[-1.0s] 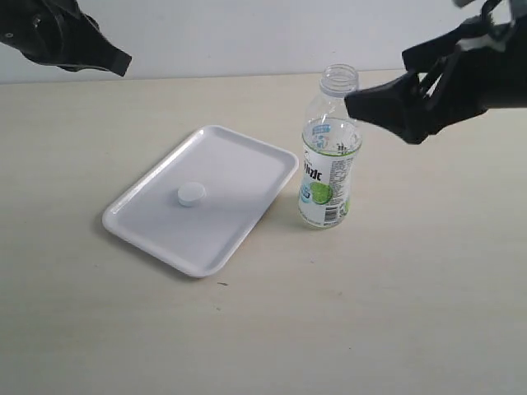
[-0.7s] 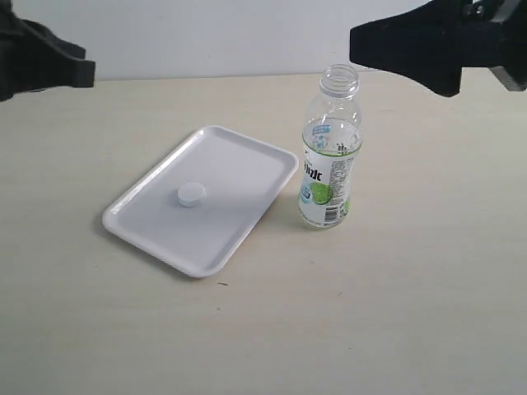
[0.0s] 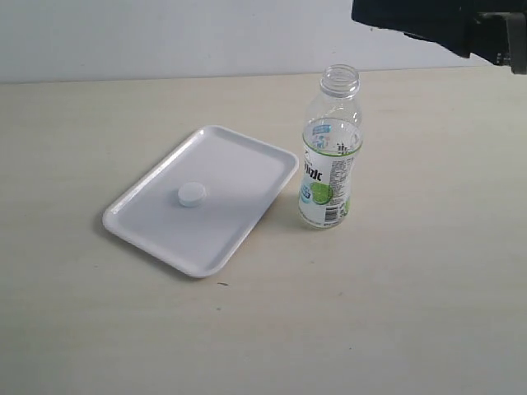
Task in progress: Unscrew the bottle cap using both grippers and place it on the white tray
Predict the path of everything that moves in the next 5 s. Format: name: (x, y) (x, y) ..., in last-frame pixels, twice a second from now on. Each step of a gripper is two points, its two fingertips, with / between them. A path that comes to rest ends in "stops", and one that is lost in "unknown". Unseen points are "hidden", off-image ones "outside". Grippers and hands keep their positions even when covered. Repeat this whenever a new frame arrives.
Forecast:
robot's left gripper: outside outside (15, 275)/(16, 276) (15, 275)/(16, 276) (16, 277)/(17, 278) stops
robot's right gripper: (345, 2)/(397, 19) (373, 66)/(373, 66) (370, 68)/(371, 68) (395, 26)/(396, 27) outside outside outside outside outside stops

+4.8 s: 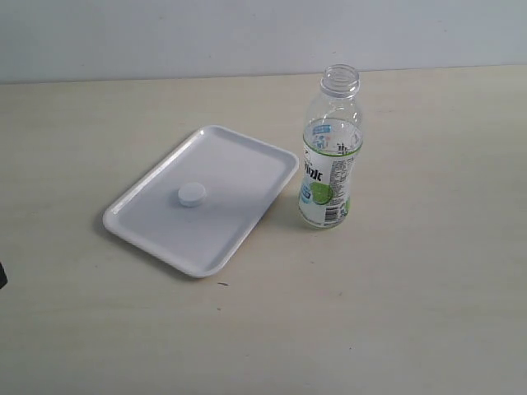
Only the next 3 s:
robot's left gripper: (17, 279)/(18, 280) outside outside outside stops

